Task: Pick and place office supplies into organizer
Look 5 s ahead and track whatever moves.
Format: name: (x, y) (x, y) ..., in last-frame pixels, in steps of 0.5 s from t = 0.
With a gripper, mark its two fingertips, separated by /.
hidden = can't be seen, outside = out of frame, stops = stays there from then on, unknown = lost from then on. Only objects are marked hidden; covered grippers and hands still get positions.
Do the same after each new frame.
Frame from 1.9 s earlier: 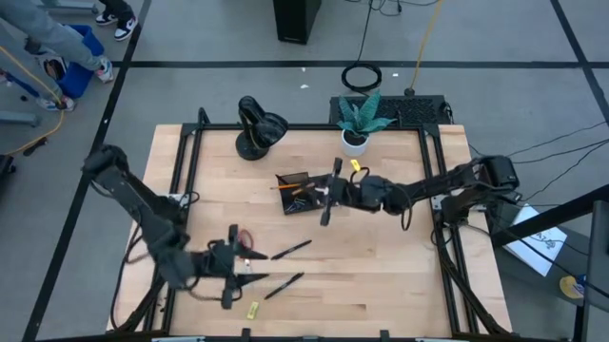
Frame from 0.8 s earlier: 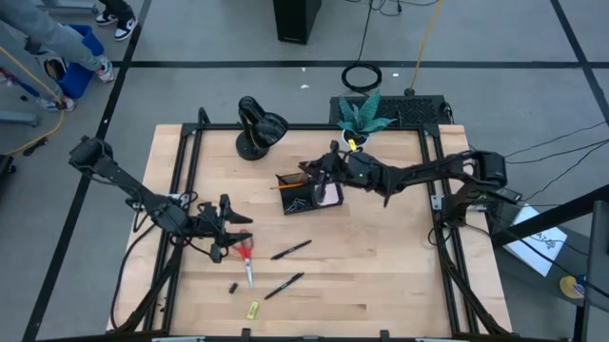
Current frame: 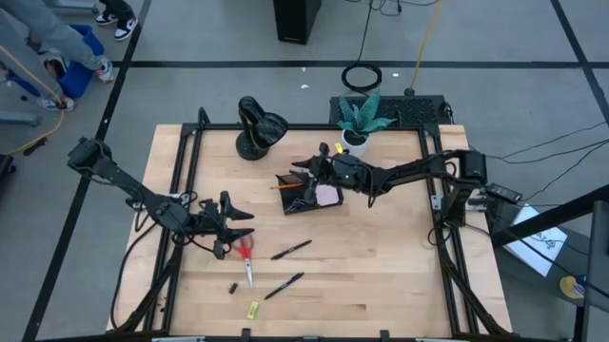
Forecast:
robot's left gripper: (255, 217)/(254, 230) (255, 217)/(255, 229) (255, 217)/(255, 229) (255, 217)/(255, 229) (255, 217)/(255, 229) (255, 217)/(255, 229) (255, 217)/(255, 229) (255, 216)/(254, 228) (255, 216)/(254, 228) (254, 212)/(253, 223) (255, 207)/(256, 216)
robot's right gripper: (290, 168)/(292, 162) (287, 176)/(290, 164) (285, 191)/(287, 179) (292, 239)/(291, 227) (319, 255)/(315, 244) (312, 248)/(309, 238) (306, 251)/(303, 241) (304, 246)/(301, 237) (305, 247)/(303, 237) (304, 243)/(304, 241) (300, 242)/(300, 240)

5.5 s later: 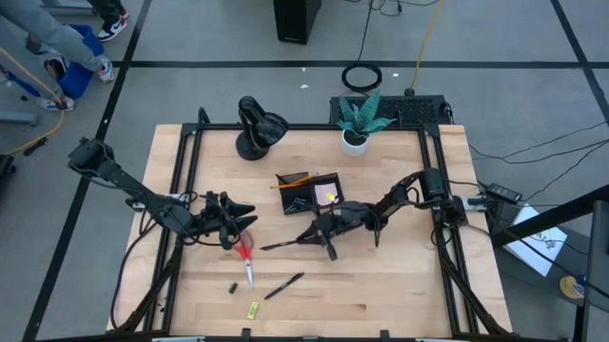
black pen: (282, 244) (278, 231) (275, 224) (272, 219) (272, 213) (271, 209) (271, 210) (271, 209) (271, 204) (274, 197) (285, 185)
robot's left gripper: (256, 208)/(257, 217) (256, 206)/(257, 215) (255, 203)/(257, 212) (259, 202)/(262, 209) (260, 203)/(262, 210) (260, 205)/(261, 209) (260, 206)/(261, 207) (262, 203)/(263, 204) (263, 199)/(264, 200) (264, 190)/(265, 191) (278, 175)/(279, 177)
robot's right gripper: (297, 242)/(297, 240) (294, 229)/(293, 227) (290, 222)/(289, 220) (284, 219)/(284, 217) (284, 211)/(284, 209) (284, 209)/(283, 208) (284, 209)/(283, 207) (284, 219)/(283, 216) (290, 227)/(290, 224) (309, 255)/(306, 250) (308, 254)/(306, 248)

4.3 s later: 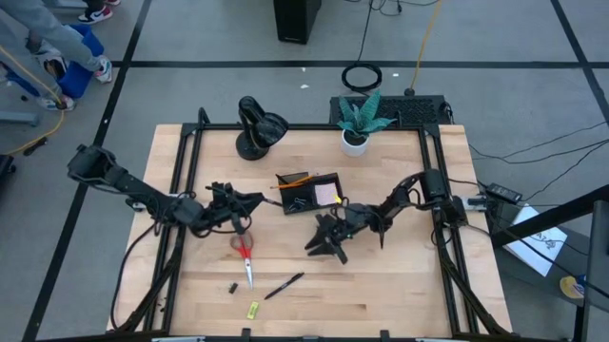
black pen: (270, 201) (282, 189) (290, 182) (291, 182) (289, 182) stops
robot's left gripper: (263, 195)/(264, 196) (274, 179)/(276, 182) (288, 176)/(290, 178) (287, 173)/(288, 174) (285, 171)/(287, 173) (284, 172)/(289, 176) (286, 170)/(297, 182) (294, 215)/(298, 230) (282, 243)/(284, 260) (282, 246)/(283, 264) (282, 247)/(283, 265)
robot's right gripper: (306, 252)/(304, 247) (308, 254)/(306, 248) (308, 254)/(306, 249) (308, 254)/(306, 249) (308, 253)/(305, 247) (307, 252)/(305, 247) (307, 252)/(304, 246) (312, 275)/(309, 268) (304, 277)/(301, 270) (301, 280)/(298, 274) (298, 281)/(295, 274)

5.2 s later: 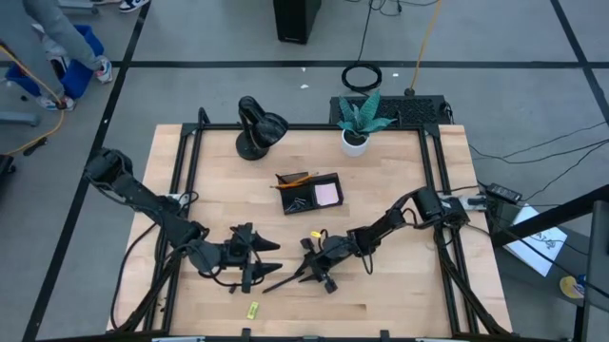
black pen: (283, 282) (284, 280) (286, 278) (289, 282) (287, 280) (287, 279) (287, 278) (287, 278) (288, 273) (291, 263) (297, 248)
robot's left gripper: (281, 247)/(283, 265) (282, 247)/(283, 265) (280, 247)/(282, 264) (276, 255)/(280, 267) (273, 276)/(279, 284) (272, 283)/(279, 290) (272, 285)/(278, 292) (275, 285)/(277, 288) (276, 285)/(276, 286) (279, 276)/(279, 277) (286, 264)/(286, 266)
robot's right gripper: (298, 279)/(295, 272) (297, 274)/(296, 272) (300, 271)/(299, 270) (305, 274)/(304, 272) (303, 270)/(302, 268) (303, 270)/(302, 269) (301, 271)/(300, 269) (301, 271)/(300, 268) (301, 272)/(298, 266) (319, 271)/(314, 262) (340, 234)/(337, 226)

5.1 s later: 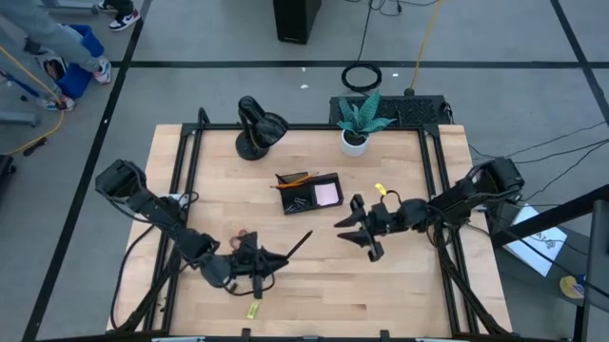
black pen: (298, 245) (301, 243) (304, 240) (304, 240) (304, 241) (302, 241) (300, 231) (303, 209) (305, 185) (305, 167) (301, 173)
robot's left gripper: (289, 259)/(289, 260) (296, 252)/(296, 253) (296, 252)/(296, 253) (296, 252)/(296, 254) (296, 253)/(296, 255) (294, 247)/(296, 253) (285, 241)/(290, 256) (280, 243)/(285, 259) (280, 246)/(285, 262) (279, 249)/(284, 266) (282, 253)/(285, 270)
robot's right gripper: (338, 233)/(335, 225) (322, 238)/(318, 227) (314, 236)/(308, 223) (312, 236)/(308, 226) (310, 232)/(310, 230) (310, 232)/(309, 230) (305, 228)/(304, 225) (302, 203)/(302, 201) (293, 184)/(294, 182) (302, 161)/(303, 159) (301, 165)/(302, 164)

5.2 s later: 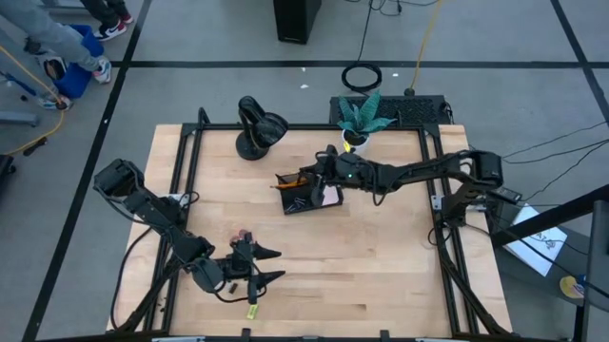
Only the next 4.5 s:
robot's left gripper: (282, 254)/(285, 272) (282, 254)/(285, 272) (282, 254)/(285, 272) (283, 261)/(284, 279) (284, 266)/(283, 285) (282, 270)/(281, 287) (251, 267)/(254, 279) (237, 286)/(239, 298) (246, 283)/(249, 296) (270, 282)/(273, 293)
robot's right gripper: (299, 170)/(299, 169) (296, 177)/(297, 175) (293, 178)/(295, 171) (285, 202)/(287, 190) (292, 252)/(289, 240) (293, 260)/(289, 250) (304, 269)/(300, 260) stops

